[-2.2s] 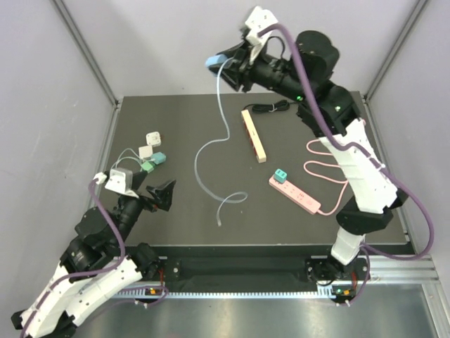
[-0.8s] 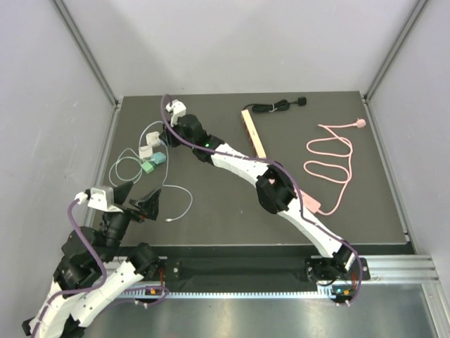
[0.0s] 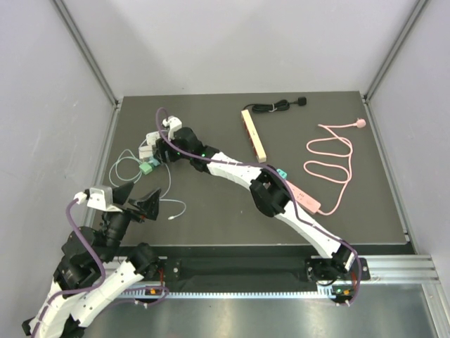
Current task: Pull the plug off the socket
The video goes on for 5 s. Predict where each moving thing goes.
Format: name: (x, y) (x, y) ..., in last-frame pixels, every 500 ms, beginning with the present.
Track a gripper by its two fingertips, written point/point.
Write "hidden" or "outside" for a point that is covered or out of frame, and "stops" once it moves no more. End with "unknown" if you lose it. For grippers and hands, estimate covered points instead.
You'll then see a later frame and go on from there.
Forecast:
robot's left gripper: (133, 182)/(159, 186) (137, 184)/(160, 187) (145, 187)/(167, 189) (206, 186)/(226, 196) (236, 178)/(255, 186) (261, 170)/(277, 178) (267, 167)/(283, 175) (271, 168)/(287, 178) (273, 170)/(286, 179) (277, 173)/(285, 180) (277, 173)/(285, 179)
robot's right gripper: (154, 157)/(166, 150) (163, 150)/(177, 135) (192, 166)/(194, 143) (265, 166)/(271, 141) (295, 195)/(308, 175) (306, 187)/(306, 187) (295, 193)/(295, 193) stops

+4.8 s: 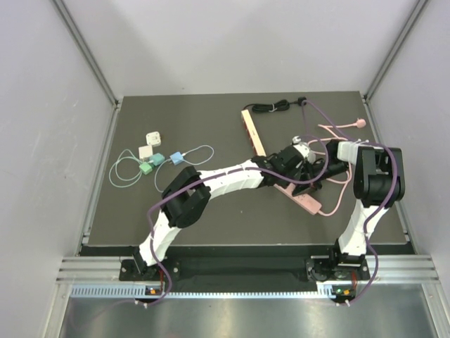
teal cube plug: hidden hidden hidden hidden hidden hidden (289, 161) (240, 153) hidden hidden (165, 146)
pink power strip: (296, 195) (296, 194) (298, 192) (298, 189) (300, 190) (301, 192) (301, 190) (303, 188) stops
robot's left gripper: (277, 174)/(286, 180) (277, 174)/(285, 180) (277, 172)/(286, 177) (277, 170)/(286, 176) (282, 170)/(289, 178) (279, 171)/(287, 177) (287, 156)/(295, 161) (230, 150)/(239, 154) (166, 151)/(175, 147) (152, 153)/(159, 147) (156, 152)/(164, 146)
robot's right gripper: (293, 195)/(293, 195) (293, 195)/(293, 195) (293, 195)/(293, 195) (294, 195)/(294, 195) (294, 196)/(294, 196) (294, 197)/(294, 197) (295, 195)/(295, 195) (297, 188)/(298, 189) (305, 170)/(307, 169) (304, 176)/(310, 170) (308, 174)/(316, 166)

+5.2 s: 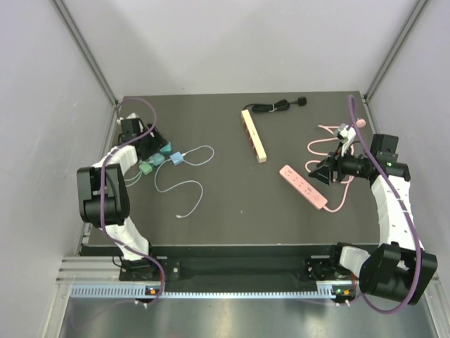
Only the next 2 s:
robot's left gripper: (154, 153)/(166, 143) (149, 139)/(165, 128) (156, 148)/(175, 148) (151, 165)/(176, 169) (148, 166)/(174, 169)
robot's right gripper: (309, 173)/(317, 166) (314, 172)/(324, 163) (325, 170)/(344, 158) (349, 159)/(378, 158) (362, 156)/(392, 163)

